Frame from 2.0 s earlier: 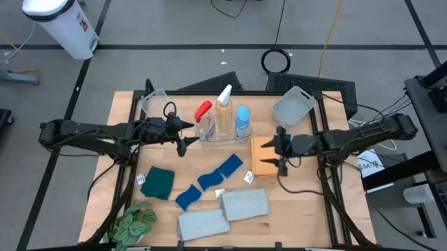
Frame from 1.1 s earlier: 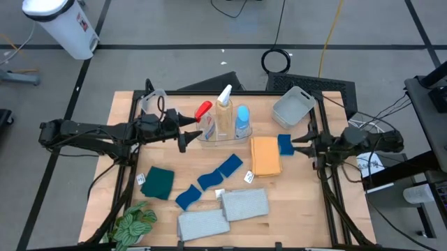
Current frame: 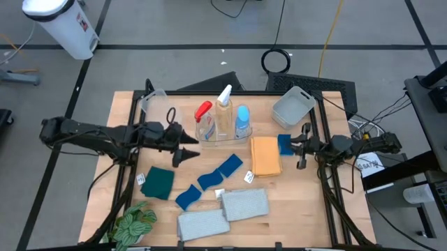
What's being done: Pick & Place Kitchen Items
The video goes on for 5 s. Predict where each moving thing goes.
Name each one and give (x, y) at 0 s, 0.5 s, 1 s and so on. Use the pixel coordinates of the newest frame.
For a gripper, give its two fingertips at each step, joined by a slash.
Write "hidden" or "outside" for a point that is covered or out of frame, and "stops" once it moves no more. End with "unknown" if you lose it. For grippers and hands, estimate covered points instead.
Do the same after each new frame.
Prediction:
blue sponge: (188, 197) (188, 197) (188, 197) (189, 197) (190, 191) (189, 178) (189, 177) (190, 174) (192, 171) (202, 168) (218, 162)
robot's left gripper: (199, 142)/(200, 154) (199, 146)/(200, 159) (201, 160)/(201, 172) (190, 188)/(189, 202) (186, 186)/(188, 199) (178, 168)/(185, 177) (186, 171)/(191, 182) (185, 170)/(190, 181) (184, 175)/(184, 176) (199, 166)/(199, 167) (224, 164)/(224, 165)

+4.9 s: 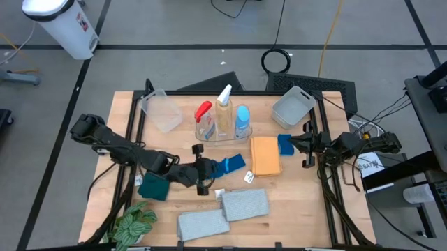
blue sponge: (221, 166) (202, 144) (181, 123) (157, 107) hidden (161, 110) (163, 111) hidden hidden hidden (163, 112)
robot's left gripper: (220, 165)/(220, 167) (224, 153)/(225, 154) (180, 119)/(181, 120) (159, 107)/(160, 107) (163, 103)/(165, 103) (160, 105)/(164, 105) (156, 105)/(167, 107) (166, 106)/(176, 109) (179, 107)/(186, 113) (186, 115)/(194, 122) (194, 121)/(201, 129)
robot's right gripper: (290, 138)/(290, 138) (285, 142)/(285, 135) (282, 145)/(282, 135) (282, 141)/(284, 132) (282, 141)/(284, 132) (282, 141)/(283, 132) (282, 141)/(283, 132) (279, 139)/(281, 131) (275, 140)/(280, 134) (283, 143)/(290, 139) (282, 146)/(288, 142)

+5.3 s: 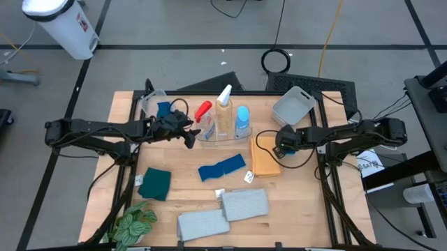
blue sponge: (287, 144) (289, 145) (288, 144) (285, 141) (281, 137) (274, 137) (269, 138) (263, 139) (261, 143) (261, 143) (252, 151)
robot's right gripper: (284, 147)/(289, 143) (286, 147)/(287, 146) (286, 144)/(286, 144) (285, 141)/(285, 141) (280, 139)/(280, 139) (274, 138)/(274, 138) (268, 139)/(268, 139) (264, 142)/(264, 142) (263, 146)/(263, 146) (263, 146)/(263, 146) (254, 154)/(254, 154)

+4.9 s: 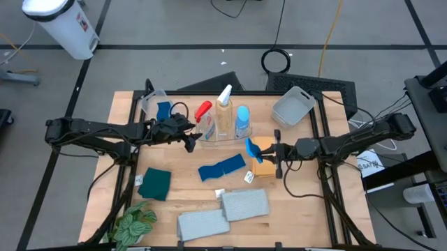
blue sponge: (254, 151) (248, 153) (246, 153) (245, 153) (237, 155) (231, 156) (230, 154) (228, 153) (228, 150) (228, 147) (228, 146)
robot's left gripper: (196, 126)/(203, 134) (201, 132)/(206, 141) (202, 133)/(207, 142) (212, 142)/(215, 152) (215, 144)/(216, 154) (215, 147)/(216, 156) (215, 145)/(217, 154) (224, 148)/(226, 156) (223, 144)/(226, 153) (221, 139)/(225, 148) (221, 141)/(224, 148)
robot's right gripper: (256, 154)/(256, 154) (250, 156)/(250, 156) (248, 157)/(248, 157) (248, 156)/(248, 156) (239, 159)/(239, 159) (228, 161)/(228, 161) (227, 156)/(227, 156) (227, 155)/(227, 155) (229, 152)/(229, 152) stops

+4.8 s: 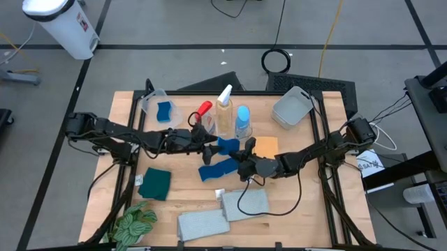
blue sponge: (228, 146) (228, 146) (225, 145) (201, 139) (175, 126) (161, 108) (154, 101) (158, 105) (161, 108) stops
robot's left gripper: (220, 139)/(225, 147) (222, 144)/(223, 147) (220, 144)/(220, 144) (197, 137)/(197, 138) (171, 126)/(172, 126) (156, 107)/(156, 108) (152, 104)/(152, 104) (155, 109)/(155, 109) (156, 110)/(158, 110) (157, 112)/(159, 112) (157, 111)/(162, 112)

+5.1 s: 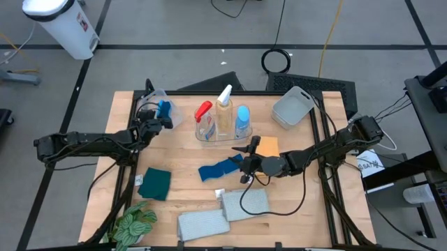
robot's left gripper: (156, 111)/(163, 112) (158, 110)/(168, 111) (172, 112)/(181, 116) (189, 123)/(194, 130) (195, 140)/(196, 150) (196, 153)/(193, 165) (194, 154)/(190, 168) (207, 164)/(204, 177) (214, 164)/(212, 176) stops
robot's right gripper: (229, 155)/(231, 148) (229, 155)/(231, 148) (229, 155)/(231, 148) (229, 155)/(231, 148) (229, 155)/(231, 148) (229, 155)/(231, 148) (228, 154)/(230, 146) (227, 159)/(229, 151) (231, 163)/(232, 156) (236, 161)/(236, 155) (245, 166)/(246, 159)

